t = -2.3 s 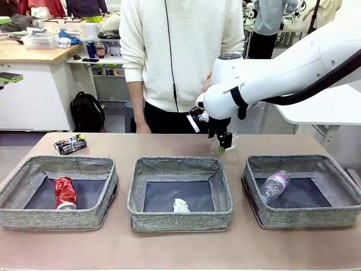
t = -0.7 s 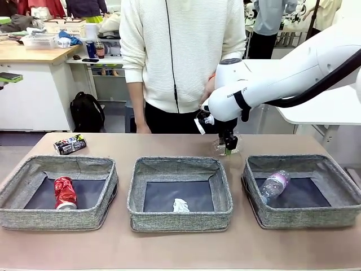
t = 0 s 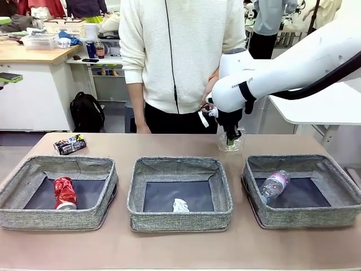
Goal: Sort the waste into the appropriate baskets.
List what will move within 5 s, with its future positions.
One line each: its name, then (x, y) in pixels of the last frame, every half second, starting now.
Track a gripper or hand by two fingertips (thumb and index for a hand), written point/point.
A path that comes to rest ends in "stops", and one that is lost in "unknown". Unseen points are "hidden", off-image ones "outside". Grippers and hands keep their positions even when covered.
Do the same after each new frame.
clear plastic bag: (231, 140) (243, 119) (237, 95) (237, 93) (231, 86) (223, 76) (216, 66) (208, 56) (175, 32) (165, 24) (170, 36)
hand on the left: (151, 142)/(146, 148) (149, 142)/(144, 149) (141, 141)/(137, 148) (138, 141)/(134, 148) (141, 142)/(136, 148) (144, 141)/(140, 148) (148, 141)/(143, 148) (152, 141)/(147, 148) stops
hand on the right: (200, 107)/(202, 117) (202, 115)/(199, 119) (205, 135)/(208, 142) (205, 140)/(208, 147) (207, 141)/(211, 148) (210, 142)/(214, 149) (213, 143)/(217, 150) (217, 144)/(220, 151) (216, 143)/(219, 150) stops
robot's right gripper: (230, 144)/(230, 144) (240, 122)/(240, 123) (227, 93)/(227, 93) (229, 98)/(229, 98) (218, 67)/(218, 67) (217, 65)/(217, 65) (216, 64)/(216, 64) (205, 57)/(204, 57) (165, 35)/(164, 35) (157, 27)/(156, 27) (164, 45)/(164, 45)

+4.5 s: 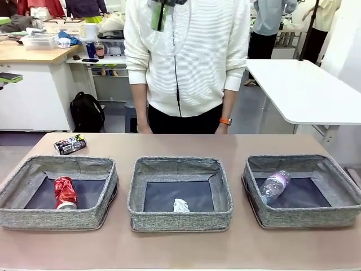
clear plastic bag: (165, 24) (170, 36) (177, 46) (177, 45) (177, 45) (177, 45) (177, 45) (185, 53) (207, 73) (233, 101) (280, 158)
hand on the right: (214, 142)/(218, 149) (214, 142)/(217, 149) (214, 142)/(217, 149) (213, 142)/(217, 149) (214, 142)/(217, 149) (224, 129)/(228, 138) (244, 121)/(257, 133) (255, 129)/(280, 143) stops
robot's right gripper: (157, 27)/(156, 27) (164, 45)/(164, 45) (169, 53)/(169, 53) (169, 52)/(168, 52) (169, 52)/(168, 52) (169, 52)/(168, 52) (169, 52)/(168, 52) (169, 52)/(168, 52) (170, 53)/(169, 53) (233, 102)/(233, 102) (276, 163)/(276, 163)

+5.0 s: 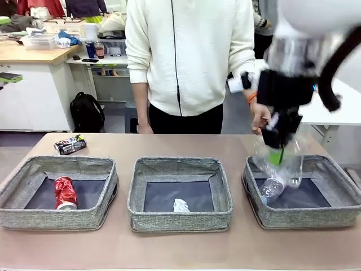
clear plastic bag: (280, 158) (286, 163) (292, 169) (298, 172) (301, 177) (302, 186) (304, 193) stops
hand on the left: (154, 141)/(149, 148) (154, 141)/(149, 148) (154, 141)/(149, 148) (155, 141)/(149, 147) (153, 141)/(148, 148) (150, 141)/(145, 148) (147, 142)/(142, 148) (142, 141)/(138, 148) (138, 141)/(133, 148) (140, 140)/(136, 147) (145, 139)/(140, 146)
hand on the right: (254, 129)/(277, 143) (254, 129)/(277, 144) (254, 130)/(276, 144) (254, 130)/(276, 144) (245, 123)/(260, 135) (231, 112)/(234, 120) (219, 107)/(213, 111) (212, 124)/(211, 130) (204, 141)/(208, 148) stops
robot's right gripper: (276, 163)/(276, 163) (275, 175)/(274, 175) (292, 162)/(291, 162) (302, 167)/(287, 171) (308, 162)/(281, 168) (304, 161)/(274, 166) (267, 144)/(240, 133) (272, 101)/(267, 57) (273, 97)/(273, 49) stops

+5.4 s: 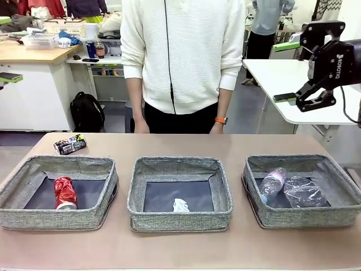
hand on the left: (149, 137)/(145, 144) (134, 129)/(122, 136) (118, 122)/(99, 128) (113, 120)/(90, 125) (113, 120)/(90, 125) (113, 120)/(90, 125) (114, 120)/(91, 126) stops
robot's left gripper: (8, 25)/(22, 77) (8, 25)/(22, 77) (8, 25)/(22, 77) (8, 25)/(22, 77) (42, 54)/(35, 89) (60, 88)/(35, 101) (63, 98)/(43, 107) (34, 114)/(35, 109) (45, 110)/(43, 103) (59, 127)/(58, 118) (68, 140)/(66, 133)

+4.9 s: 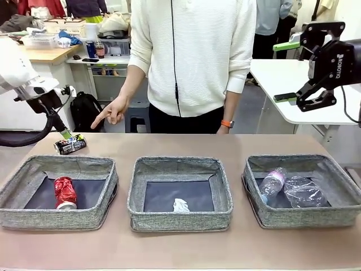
black printed drink can: (70, 145) (70, 145) (70, 145) (70, 145) (70, 145) (68, 144) (37, 99) (8, 82) (44, 72) (94, 58) (129, 52)
hand on the left: (114, 121)/(91, 128) (114, 122)/(92, 129) (114, 123)/(93, 129) (115, 123)/(93, 130) (115, 123)/(93, 130) (114, 124)/(92, 130) (139, 120)/(142, 124) (142, 138)/(139, 145) (138, 140)/(134, 146) (136, 141)/(131, 147) (144, 141)/(139, 147)
hand on the right: (215, 144)/(218, 151) (215, 144)/(218, 151) (215, 144)/(218, 151) (215, 145)/(218, 151) (215, 145)/(218, 151) (214, 145)/(218, 151) (212, 144)/(215, 151) (200, 143)/(203, 150) (199, 142)/(202, 149) (199, 142)/(203, 149) (206, 142)/(210, 149)
robot's left gripper: (67, 138)/(65, 131) (69, 143)/(66, 135) (69, 147)/(66, 139) (67, 150)/(67, 149) (65, 150)/(65, 150) (65, 150)/(63, 147) (42, 109)/(40, 111) (4, 90)/(1, 93) (21, 97)/(18, 101) (107, 47)/(98, 57) (137, 72)/(121, 73)

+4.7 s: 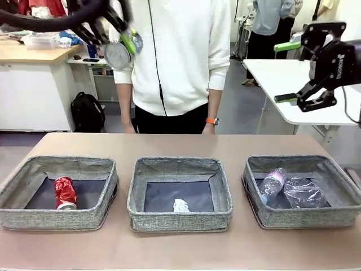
black printed drink can: (123, 51) (132, 53) (153, 39) (163, 30) (164, 32) (164, 32) (164, 32) (164, 32) (164, 32) (158, 32) (151, 33)
hand on the left: (136, 141)/(132, 147) (149, 141)/(144, 147) (152, 141)/(147, 147) (152, 141)/(147, 147) (153, 141)/(148, 147) (153, 141)/(148, 147) (158, 134)/(154, 140) (137, 127)/(125, 136) (115, 123)/(94, 135) stops
hand on the right: (201, 142)/(204, 149) (210, 142)/(213, 149) stops
robot's left gripper: (131, 54)/(118, 61) (140, 66)/(123, 66) (163, 47)/(145, 48) (173, 38)/(156, 40) (174, 40)/(157, 42) (174, 40)/(157, 42) (174, 40)/(157, 42) (174, 40)/(157, 42) (174, 40)/(157, 42) (174, 40)/(157, 42) (146, 42)/(131, 42)

